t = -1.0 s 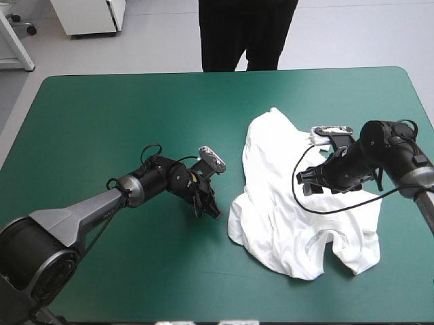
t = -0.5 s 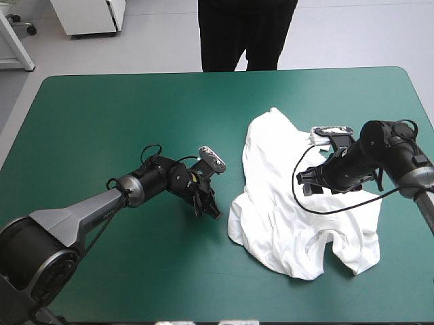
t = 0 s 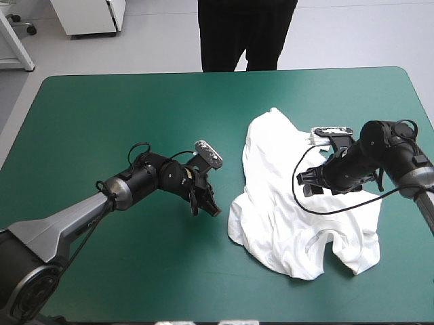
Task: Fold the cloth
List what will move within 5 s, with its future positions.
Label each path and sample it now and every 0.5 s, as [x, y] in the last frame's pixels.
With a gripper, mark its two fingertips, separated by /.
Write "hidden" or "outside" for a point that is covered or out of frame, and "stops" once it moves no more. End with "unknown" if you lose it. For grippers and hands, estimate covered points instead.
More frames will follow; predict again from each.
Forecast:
white cloth: [300, 204] [300, 204] [300, 204] [300, 204] [300, 204] [298, 203] [281, 208] [242, 231] [233, 244] stops
left gripper: [203, 209]/[212, 194] [184, 209]/[193, 192] [135, 221]/[144, 195] [117, 229]/[128, 201] [100, 237]/[113, 207] [98, 236]/[111, 206] [98, 236]/[111, 206] [98, 236]/[112, 205] [98, 236]/[112, 205] [105, 231]/[117, 202] [129, 211]/[138, 187]
right gripper: [305, 195]/[309, 170] [305, 196]/[309, 171] [305, 196]/[309, 171] [294, 195]/[295, 173] [283, 194]/[282, 174] [292, 188]/[292, 183] [258, 203]/[256, 199] [218, 232]/[215, 229] [206, 251]/[198, 242] [222, 232]/[211, 214] [262, 207]/[254, 185]

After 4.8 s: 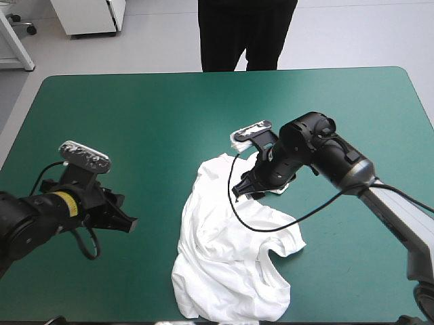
white cloth: [233, 244] [233, 244] [233, 244] [233, 244] [233, 244] [233, 244] [233, 244] [232, 234] [228, 201] [223, 171] [214, 171]
left gripper: [116, 223]/[125, 198] [159, 182]/[168, 163] [185, 172]/[195, 157] [201, 181]/[212, 170] [207, 184]/[213, 179] [207, 183]/[211, 181] [207, 183]/[211, 181] [202, 175]/[205, 172] [182, 145]/[186, 142] [163, 118]/[166, 114] [141, 119]/[145, 114]
right gripper: [253, 198]/[244, 178] [284, 226]/[275, 202] [297, 236]/[289, 210] [300, 236]/[292, 209] [302, 236]/[294, 208] [292, 243]/[285, 219] [287, 249]/[282, 235] [289, 240]/[286, 235] [300, 200]/[299, 195] [310, 165]/[310, 159] [316, 165]/[316, 159]

